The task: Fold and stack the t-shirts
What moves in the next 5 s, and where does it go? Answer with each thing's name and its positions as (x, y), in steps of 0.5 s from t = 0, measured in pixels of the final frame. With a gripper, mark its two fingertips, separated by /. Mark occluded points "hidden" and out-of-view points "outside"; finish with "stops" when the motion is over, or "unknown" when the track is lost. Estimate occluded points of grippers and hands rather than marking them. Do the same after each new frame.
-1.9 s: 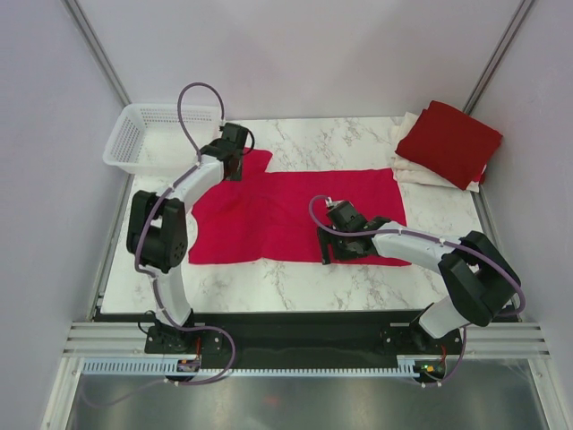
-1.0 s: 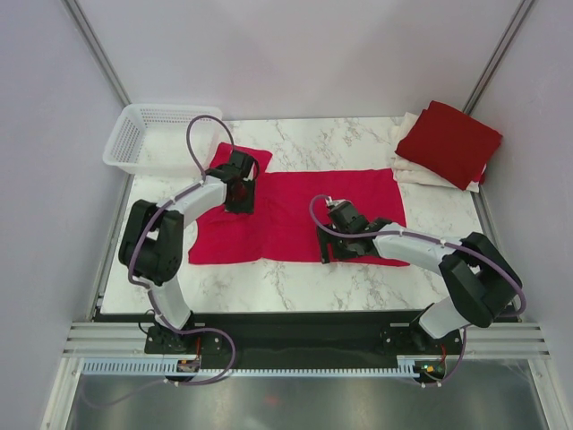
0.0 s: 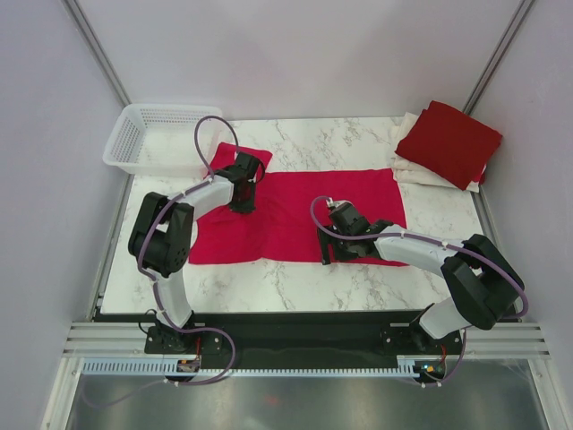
crimson t-shirt: (297, 212) (297, 212) (297, 212) (297, 212) (297, 212) (297, 212) (297, 212) (297, 212) (299, 213) (307, 219) (310, 223)
robot's left gripper: (243, 212)/(247, 212) (244, 207)/(244, 207) (229, 184)/(229, 184) (193, 187)/(218, 196) (204, 226)/(234, 222) (198, 256)/(222, 240) (199, 258)/(222, 241) (208, 253)/(212, 250) (211, 248)/(211, 248) (219, 255)/(219, 255) (208, 249)/(231, 234)
robot's right gripper: (323, 260)/(346, 256) (323, 260)/(346, 256) (322, 260)/(346, 255) (322, 259)/(346, 254) (336, 245)/(364, 245) (401, 236)/(426, 255) (397, 251)/(419, 270) (404, 260)/(406, 261) (412, 256)/(412, 256) (427, 261)/(427, 261) (417, 247)/(433, 273)

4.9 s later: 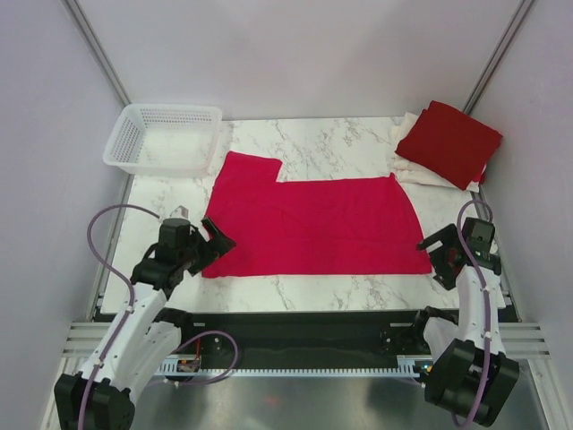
robot's left gripper: (211, 259)/(233, 243) (214, 165)/(240, 154) (230, 149)/(253, 144) (229, 162)/(252, 159) (243, 160)/(243, 160) (239, 163)/(239, 163) (228, 167)/(228, 167) (213, 170)/(213, 170) (214, 169)/(214, 169) (214, 169)/(214, 169) (222, 157)/(222, 157)
robot's right gripper: (418, 249)/(434, 275) (407, 234)/(425, 257) (398, 229)/(418, 248) (396, 229)/(416, 248) (396, 231)/(416, 249) (392, 194)/(416, 209) (380, 178)/(400, 186) (377, 170)/(397, 179) (371, 163)/(387, 170) (381, 167)/(381, 167) (382, 162)/(382, 162)

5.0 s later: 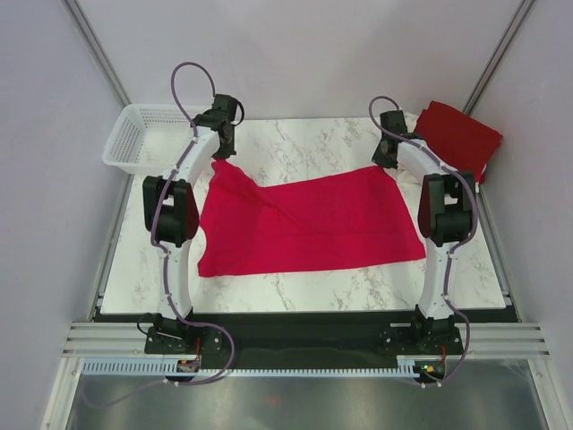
crimson t-shirt: (310, 221) (310, 218) (311, 224) (312, 234) (313, 236) (313, 237) (313, 237) (310, 227) (301, 231) stops
robot's left gripper: (222, 158)/(222, 158) (233, 154)/(233, 154) (232, 168)/(232, 168) (218, 200)/(218, 200) (220, 226)/(220, 226) (205, 236)/(236, 236) (226, 248)/(252, 245) (262, 182)/(285, 178) (295, 159)/(314, 154) (266, 96)/(293, 99) (251, 185)/(280, 193)
robot's right gripper: (382, 164)/(382, 164) (402, 164)/(402, 164) (405, 172)/(405, 172) (418, 195)/(418, 195) (417, 210)/(417, 210) (407, 206)/(431, 222) (363, 215)/(387, 226) (319, 247)/(344, 253) (275, 257)/(303, 250) (320, 169)/(349, 173) (328, 141)/(344, 147)

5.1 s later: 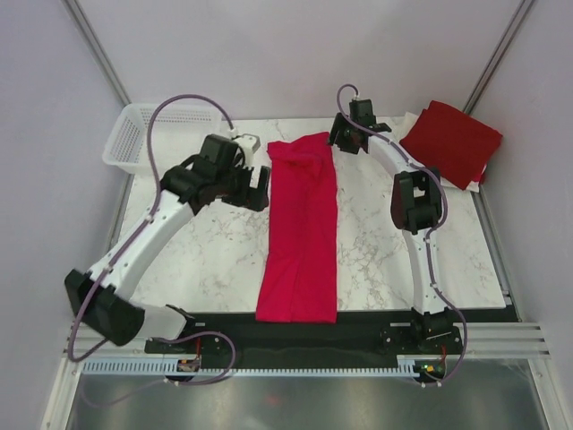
crimson t-shirt: (301, 231) (301, 230) (306, 212) (307, 210) (307, 210) (307, 210) (307, 210) (307, 210) (308, 213) (309, 211) (309, 200)
robot's left gripper: (239, 194)/(268, 203) (219, 234)/(248, 243) (221, 235)/(249, 244) (231, 257)/(257, 258) (251, 272)/(270, 269) (266, 284)/(277, 282) (271, 290)/(274, 289) (272, 290)/(273, 289) (273, 290)/(273, 290) (279, 293)/(279, 293) (282, 244)/(282, 244)
robot's right gripper: (327, 144)/(341, 149) (326, 149)/(326, 149) (333, 136)/(333, 136) (326, 134)/(346, 143) (359, 192)/(383, 203) (340, 267)/(360, 274) (328, 291)/(339, 294) (327, 288)/(341, 293) (340, 293)/(340, 293) (353, 297)/(353, 297) (350, 238)/(350, 238)

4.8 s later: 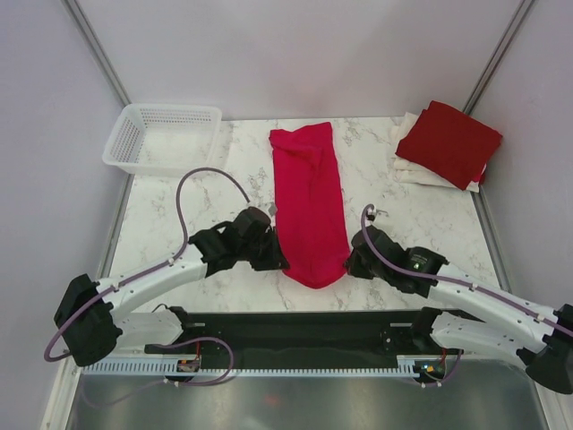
crimson t-shirt: (309, 206) (310, 193) (311, 185) stops
robot's left gripper: (287, 266)/(287, 266) (283, 222)/(283, 222) (281, 193)/(281, 193) (269, 188)/(288, 186) (257, 171)/(282, 167) (277, 203)/(298, 204) (260, 217)/(283, 218) (252, 227)/(275, 228) (228, 232)/(254, 237) (222, 234)/(248, 239) (242, 235)/(269, 236)
robot's right gripper: (346, 265)/(346, 265) (353, 216)/(353, 216) (349, 193)/(349, 193) (335, 178)/(350, 180) (350, 172)/(373, 177) (323, 197)/(327, 198) (312, 189)/(316, 190) (321, 188)/(325, 188) (324, 203)/(328, 204) (319, 179)/(324, 180) (332, 172)/(356, 176)

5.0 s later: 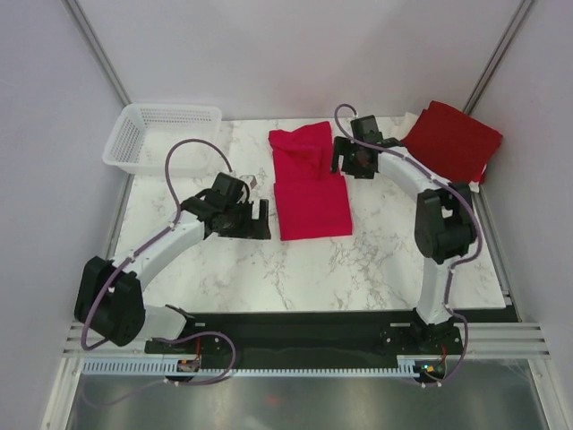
crimson t-shirt: (311, 183) (311, 183) (311, 183) (310, 183) (314, 201) (314, 204) (312, 199) (311, 196) (311, 195) (311, 194) (310, 179)
robot's left gripper: (242, 235)/(269, 236) (269, 239)/(285, 235) (278, 239)/(286, 237) (284, 237)/(284, 237) (281, 245)/(281, 245) (276, 236)/(276, 236) (281, 186)/(281, 186) (270, 173)/(291, 163) (250, 199)/(276, 196) (228, 243)/(254, 243) (228, 242)/(253, 243)
robot's right gripper: (332, 172)/(356, 176) (343, 226)/(364, 231) (340, 224)/(354, 228) (345, 230)/(345, 230) (347, 252)/(347, 252) (352, 238)/(352, 238) (353, 189)/(353, 189) (347, 176)/(371, 186) (334, 189)/(355, 198) (327, 175)/(339, 181) (322, 193)/(322, 193)

